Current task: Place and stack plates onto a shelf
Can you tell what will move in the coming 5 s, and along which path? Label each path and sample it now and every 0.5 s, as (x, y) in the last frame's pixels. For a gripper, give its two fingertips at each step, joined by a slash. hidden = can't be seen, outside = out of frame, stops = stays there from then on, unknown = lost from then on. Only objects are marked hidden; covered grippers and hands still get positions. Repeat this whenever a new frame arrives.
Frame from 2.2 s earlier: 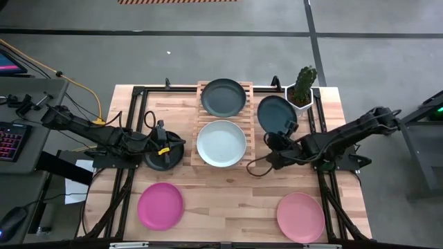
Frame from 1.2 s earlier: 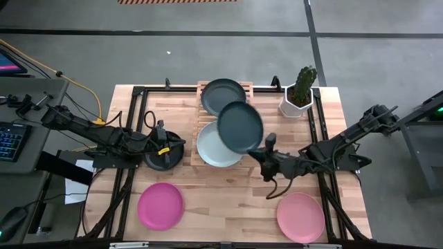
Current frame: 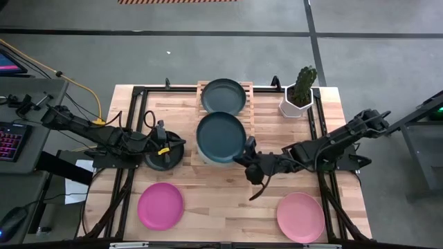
robot's left gripper: (186, 141)/(186, 141) (186, 141)/(186, 141) (186, 141)/(186, 141) (186, 141)/(186, 141) (186, 141)/(186, 141) (186, 141)/(186, 141) (187, 140)/(187, 140) (187, 140)/(187, 140) (187, 140)/(187, 140) (186, 137)/(186, 137) (185, 160)/(185, 160)
robot's right gripper: (234, 159)/(234, 159) (233, 164)/(233, 164) (233, 164)/(233, 164) (234, 161)/(233, 156) (240, 157)/(239, 151) (267, 150)/(268, 143) (272, 140)/(274, 135) (270, 128)/(271, 124) stops

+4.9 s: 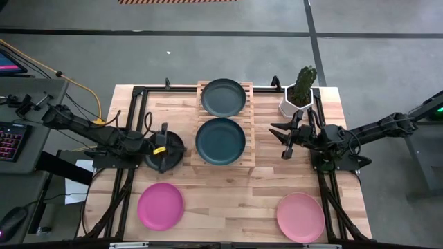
magenta plate: (160, 206) (160, 206) (160, 206) (160, 206) (160, 206) (161, 211) (171, 215) (192, 210) (219, 147) (225, 88) (224, 82)
robot's left gripper: (187, 150)/(187, 150) (182, 189)/(182, 189) (187, 194)/(185, 202) (185, 200)/(179, 209) (186, 200)/(179, 207) (186, 199)/(181, 204) (186, 197)/(186, 197) (194, 185)/(194, 185) (208, 123)/(208, 123) (201, 59)/(201, 59) (209, 73)/(209, 73)

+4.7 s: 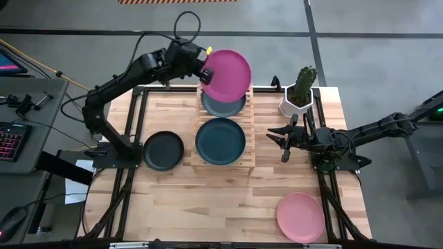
magenta plate: (225, 75) (223, 85) (223, 88) (225, 90) (224, 93) (224, 97) stops
robot's left gripper: (204, 62)/(204, 62) (205, 73)/(205, 73) (205, 76)/(205, 76) (204, 80)/(204, 80) (203, 82)/(203, 82) (202, 82)/(205, 84) (206, 89)/(209, 93) (203, 131)/(204, 137) (200, 137)/(200, 143) stops
robot's right gripper: (266, 134)/(267, 130) (266, 135)/(267, 131) (266, 136)/(267, 132) (266, 136)/(267, 132) (266, 136)/(267, 132) (266, 136)/(267, 133) (266, 136)/(267, 133) (266, 136)/(267, 133) (266, 136)/(267, 133) (266, 138)/(266, 135) (277, 170)/(277, 166)

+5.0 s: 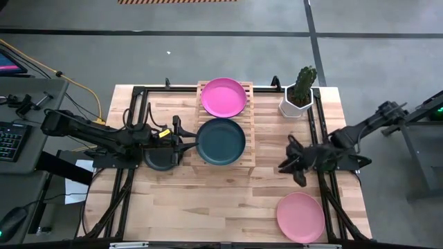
light pink plate: (300, 217) (300, 217) (300, 217) (300, 217) (298, 220) (280, 225) (249, 228) (230, 182) (221, 137) (217, 138) (220, 144)
robot's left gripper: (200, 136)/(200, 143) (200, 136)/(200, 142) (200, 136)/(200, 142) (200, 136)/(200, 142) (200, 136)/(200, 142) (200, 136)/(200, 142) (200, 136)/(200, 142) (189, 135)/(188, 142) stops
robot's right gripper: (278, 171)/(278, 167) (290, 193)/(290, 189) (291, 195)/(291, 191) (292, 196)/(292, 193) (293, 195)/(293, 195) (286, 202)/(286, 202) (250, 202)/(250, 202) (238, 161)/(238, 161) (232, 105)/(232, 105) (232, 120)/(232, 120) (234, 125)/(234, 125)

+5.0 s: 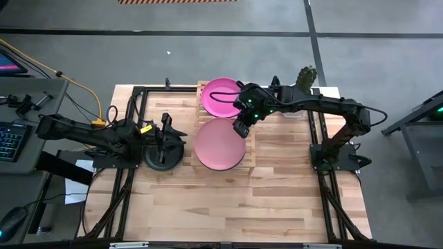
robot's left gripper: (187, 135)/(187, 142) (188, 137)/(187, 143) (189, 135)/(188, 141) (189, 135)/(189, 142) (189, 134)/(189, 140) (189, 131)/(189, 137) (189, 128)/(190, 134) (179, 121)/(182, 125) (174, 132)/(177, 134) (176, 126)/(179, 130) (177, 130)/(178, 135)
robot's right gripper: (234, 125)/(234, 125) (233, 129)/(234, 126) (239, 124)/(242, 117) (265, 131)/(268, 123) (271, 128)/(273, 120) (259, 126)/(261, 117) stops

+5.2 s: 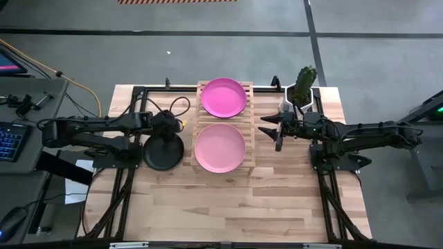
black plate: (163, 151) (163, 151) (163, 151) (163, 151) (164, 150) (164, 152) (164, 150) (168, 132) (169, 100) (188, 83) (221, 78)
robot's left gripper: (177, 130)/(178, 135) (177, 131)/(178, 136) (177, 136)/(177, 141) (175, 133)/(174, 138) (174, 132)/(172, 136) (173, 133)/(172, 137) (170, 133)/(170, 133) (167, 113)/(167, 113) (153, 81)/(153, 81) (158, 57)/(158, 57) (203, 61)/(203, 61)

